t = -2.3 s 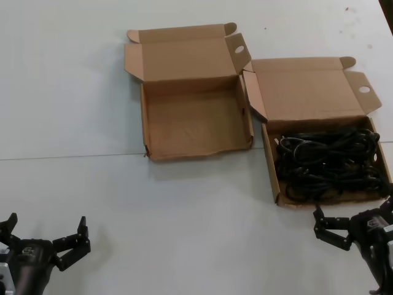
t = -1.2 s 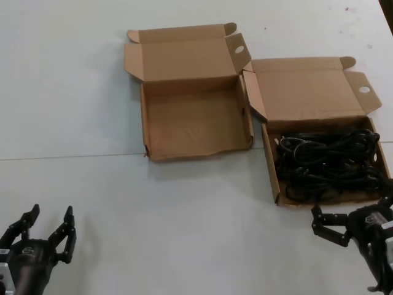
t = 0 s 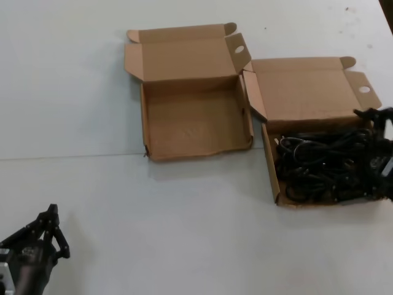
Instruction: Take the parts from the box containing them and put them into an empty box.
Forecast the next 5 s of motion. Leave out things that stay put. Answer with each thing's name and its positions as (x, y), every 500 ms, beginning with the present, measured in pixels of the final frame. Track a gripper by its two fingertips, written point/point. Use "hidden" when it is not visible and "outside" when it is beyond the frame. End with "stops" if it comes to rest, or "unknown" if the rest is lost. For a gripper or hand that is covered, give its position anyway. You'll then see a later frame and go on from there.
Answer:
bundled black power cord: (329, 147) (329, 147) (329, 147) (329, 147) (329, 147) (329, 147) (329, 145) (328, 141) (317, 123) (280, 94) (231, 82)
robot's right gripper: (321, 173)/(357, 113) (318, 178)/(321, 113) (305, 177)/(304, 115) (307, 175)/(305, 114) (313, 174)/(311, 118) (317, 169)/(317, 124) (316, 161)/(317, 138) (319, 154)/(319, 146) (317, 136)/(318, 129) (260, 90)/(261, 82) (217, 82)/(218, 75)

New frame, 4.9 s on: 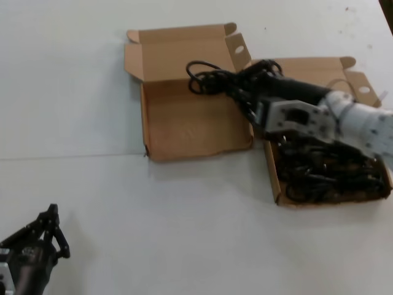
bundled black power cord: (233, 79) (223, 96) (214, 114) (208, 125) stops
robot's left gripper: (66, 201)/(71, 201) (66, 201)/(71, 201) (66, 201)/(71, 201) (66, 201)/(71, 201) (65, 201)/(71, 201) (58, 201)/(77, 201) (48, 204)/(86, 204) (35, 208)/(95, 208) (30, 210)/(98, 210) stops
robot's right gripper: (223, 82)/(224, 75) (206, 90)/(209, 84) (199, 93)/(206, 82) (212, 78)/(229, 49) (213, 92)/(244, 41) (223, 113)/(266, 58) (241, 132)/(291, 86) (263, 153)/(318, 115) (288, 176)/(349, 147) (315, 201)/(380, 179) (318, 203)/(382, 182)

